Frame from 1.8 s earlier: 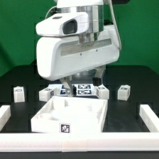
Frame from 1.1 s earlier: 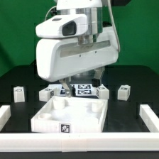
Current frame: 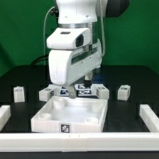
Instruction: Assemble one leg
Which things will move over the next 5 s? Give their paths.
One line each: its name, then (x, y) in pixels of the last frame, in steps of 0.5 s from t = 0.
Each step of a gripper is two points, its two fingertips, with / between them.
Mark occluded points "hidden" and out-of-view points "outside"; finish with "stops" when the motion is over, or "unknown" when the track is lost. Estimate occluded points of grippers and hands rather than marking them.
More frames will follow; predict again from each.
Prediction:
white square tabletop: (72, 114) (72, 114) (72, 114) (72, 114) (69, 115) (71, 116) (80, 117) (98, 118) (111, 119) (111, 120) (113, 120)
gripper: (75, 97)/(87, 88) (71, 101)/(78, 92) (74, 108)/(80, 98) (74, 108)/(78, 102) (76, 106)/(76, 105) (76, 106)/(76, 105) (81, 108)/(81, 107) (98, 108)/(98, 107) (105, 109)/(105, 108) (106, 110)/(105, 109) (107, 111)/(106, 109)

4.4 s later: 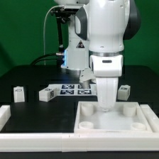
white square tabletop: (111, 120) (113, 120) (114, 120) stops
gripper: (105, 109)/(105, 108) (107, 110)/(106, 109) (107, 114)/(105, 105) (108, 116)/(105, 104) (107, 100)/(108, 91) (107, 96)/(110, 88) (100, 94)/(117, 88) (104, 91)/(126, 90) (111, 90)/(131, 91) (107, 90)/(128, 91) (107, 84)/(128, 86)

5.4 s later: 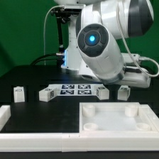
white table leg with tags: (124, 92) (124, 92) (124, 92) (123, 93) (123, 91) (122, 85) (121, 75) (124, 74) (127, 73) (132, 76) (139, 82)
gripper: (109, 82)/(129, 85) (116, 86)/(136, 88) (115, 88)/(135, 90) (119, 88)/(131, 90) (120, 89)/(129, 90) (120, 77)/(129, 77) (119, 71)/(128, 71) (117, 79)/(127, 79) (121, 72)/(132, 71) (124, 76)/(135, 75) (132, 83)/(144, 81)

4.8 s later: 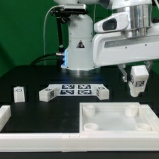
white table leg with tags: (138, 80) (140, 83) (144, 91) (146, 96) (146, 100) (147, 104) (146, 107) (146, 110) (145, 111) (143, 111) (143, 111)
gripper: (130, 80)/(142, 79) (132, 83)/(144, 82) (134, 93)/(147, 91) (136, 97)/(149, 95) (137, 104)/(150, 102) (137, 107)/(150, 105) (137, 107)/(150, 104) (136, 112)/(148, 110) (135, 113)/(148, 111) (131, 114)/(152, 110) (127, 114)/(156, 110)

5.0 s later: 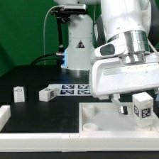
gripper: (127, 114)/(156, 110) (129, 102)/(158, 98) (125, 105)/(155, 99) (128, 107)/(157, 100) (138, 106)/(154, 102) (138, 105)/(152, 103) (137, 102)/(150, 105) (140, 101)/(148, 106) (140, 99)/(153, 108) (133, 101)/outside (128, 106)/outside

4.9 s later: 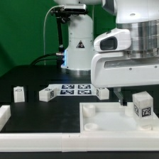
gripper: (128, 105)/outside (130, 107)/(156, 102) (136, 106)/(150, 104) (136, 105)/(150, 105) (136, 103)/(146, 107) (140, 102)/(144, 107) (139, 99)/(153, 109) (132, 101)/outside (127, 104)/outside (126, 106)/(157, 104) (135, 106)/(149, 105)

